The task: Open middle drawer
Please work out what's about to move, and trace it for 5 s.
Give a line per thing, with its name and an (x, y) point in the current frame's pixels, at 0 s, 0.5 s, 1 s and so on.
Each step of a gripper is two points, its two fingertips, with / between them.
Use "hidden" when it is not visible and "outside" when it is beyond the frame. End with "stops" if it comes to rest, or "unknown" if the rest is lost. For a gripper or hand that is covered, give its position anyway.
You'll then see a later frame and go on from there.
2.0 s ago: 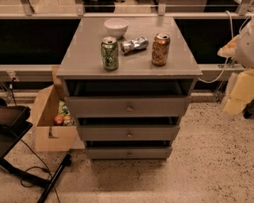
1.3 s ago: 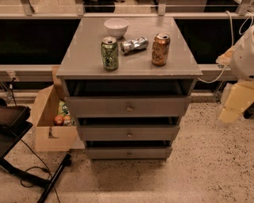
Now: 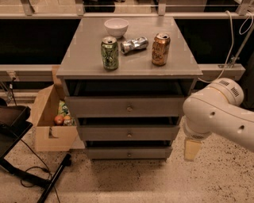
robot gripper: (189, 159)/(193, 121) (183, 158)/(187, 121) (168, 156)/(171, 124) (155, 155)/(159, 126) (148, 156)/(153, 128) (146, 155)/(151, 128) (143, 154)/(149, 128) (141, 143)/(147, 127) (142, 135)/(146, 127) stops

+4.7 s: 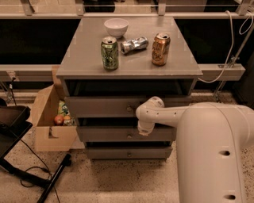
robot gripper: (143, 135)/(146, 127) (143, 135)/(146, 128) (143, 135)/(147, 128) (143, 134)/(147, 128) (143, 134)/(147, 128) (143, 134)/(147, 128) (143, 134)/(147, 128) (143, 134)/(147, 128) (142, 137)/(147, 128) (140, 146)/(147, 127) (140, 150)/(148, 127)

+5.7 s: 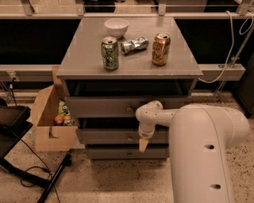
gray middle drawer: (128, 129) (128, 132) (128, 134) (128, 135) (128, 136) (128, 137) (128, 138) (128, 140) (128, 141) (128, 142) (128, 144)
robot gripper: (142, 151)/(148, 129) (143, 151)/(147, 134) (145, 146)/(147, 137) (145, 148)/(147, 138) (145, 149)/(147, 140) (144, 151)/(147, 142) (144, 153)/(147, 144) (144, 155)/(147, 146) (145, 157)/(147, 148) (146, 160)/(148, 151) (146, 163)/(149, 155)

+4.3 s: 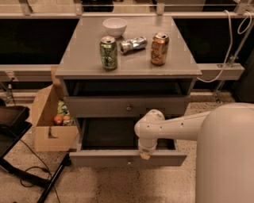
robot gripper: (145, 159)/(148, 150) (146, 162)/(149, 154) (147, 165)/(149, 157) (148, 170)/(151, 163) (151, 178)/(153, 174) (151, 181)/(153, 174) (152, 186)/(155, 168) (153, 190)/(159, 159) (155, 188)/(162, 156) (154, 187)/(163, 156) (155, 184)/(162, 161)

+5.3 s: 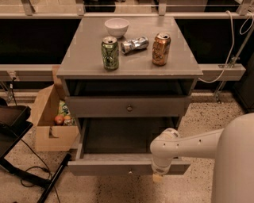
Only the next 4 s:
robot gripper: (157, 182)/(161, 166) (158, 179)/(161, 169) (158, 176)/(160, 171) (158, 176)/(160, 171) (158, 176)/(160, 171) (158, 180)/(161, 170) (156, 193)/(162, 164) (157, 193)/(165, 159) (162, 185)/(170, 153)

